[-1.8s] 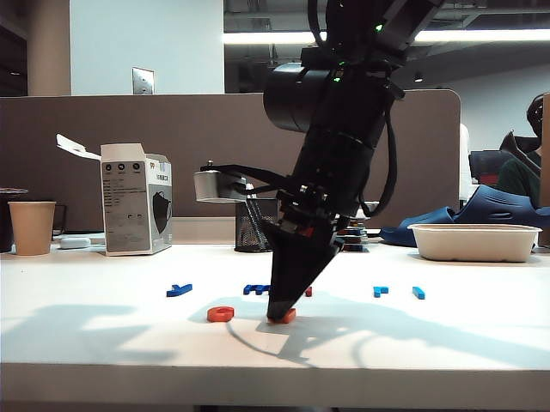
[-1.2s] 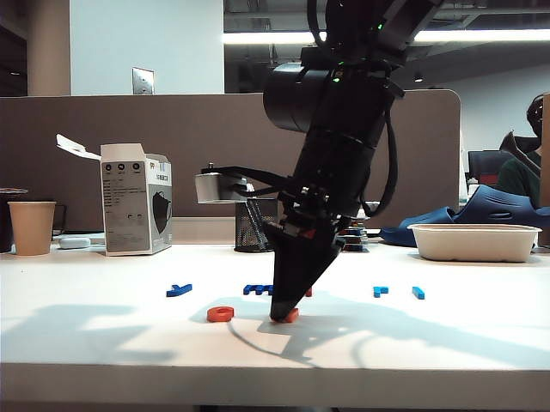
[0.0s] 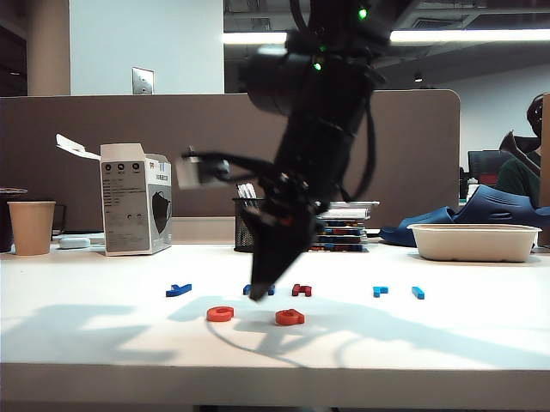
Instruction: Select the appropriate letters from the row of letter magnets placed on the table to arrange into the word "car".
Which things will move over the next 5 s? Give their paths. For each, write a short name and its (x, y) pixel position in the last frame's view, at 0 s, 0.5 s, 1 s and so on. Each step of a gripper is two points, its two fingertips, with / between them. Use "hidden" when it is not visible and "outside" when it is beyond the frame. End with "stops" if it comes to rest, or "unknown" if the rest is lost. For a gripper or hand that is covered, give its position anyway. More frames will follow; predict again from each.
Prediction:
robot's right gripper: (252, 292)/(260, 283) (267, 277)/(275, 268) (295, 292)/(303, 284) (287, 293)/(295, 287) (284, 288)/(293, 281) (324, 249)/(338, 244) (341, 233)/(364, 235) (367, 272)/(385, 274) (364, 288)/(381, 289) (369, 285)/(386, 286) (364, 289)/(381, 290)

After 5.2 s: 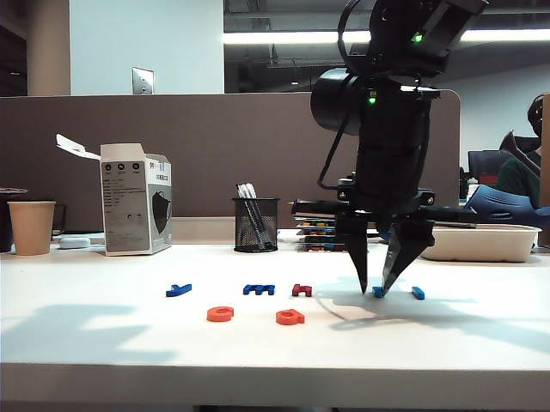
light blue letter r magnet: (380, 292) (379, 290) (351, 264) (342, 275) (363, 314) (352, 312) (354, 317) (356, 318) stops
robot's right gripper: (366, 289)/(382, 291) (377, 290)/(379, 290) (349, 261)/(351, 262) (337, 272)/(340, 272) (357, 310)/(360, 310) (343, 306)/(346, 306) (352, 315)/(355, 315) (350, 316)/(359, 316) (350, 317)/(361, 317) (350, 317)/(368, 317) (351, 287)/(372, 288)

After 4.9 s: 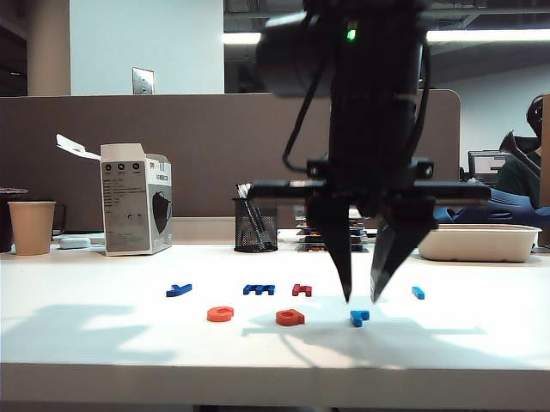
robot's right gripper: (351, 295)/(373, 296) (354, 226)/(373, 226) (331, 220)/(335, 221) (331, 208)/(331, 208) (330, 206)/(330, 206) (309, 211)/(309, 211) (300, 261)/(300, 262) (308, 275)/(308, 276) (319, 282)/(319, 282) (322, 307)/(322, 307) (317, 314)/(317, 314)

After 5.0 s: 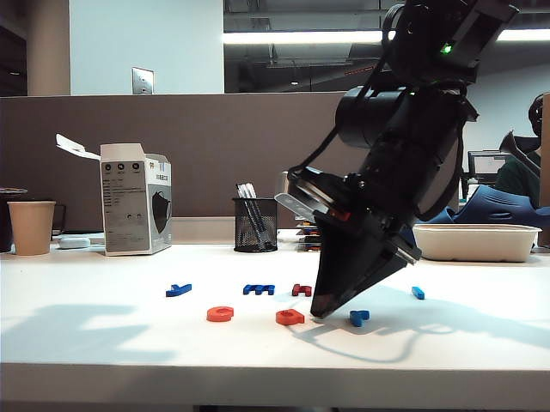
robot's right gripper: (316, 313)/(316, 313) (310, 318)/(310, 318) (307, 318)/(307, 318) (304, 318)/(305, 318) (309, 319)/(310, 319) (316, 301)/(317, 301) (355, 169)/(355, 169) outside outside outside outside

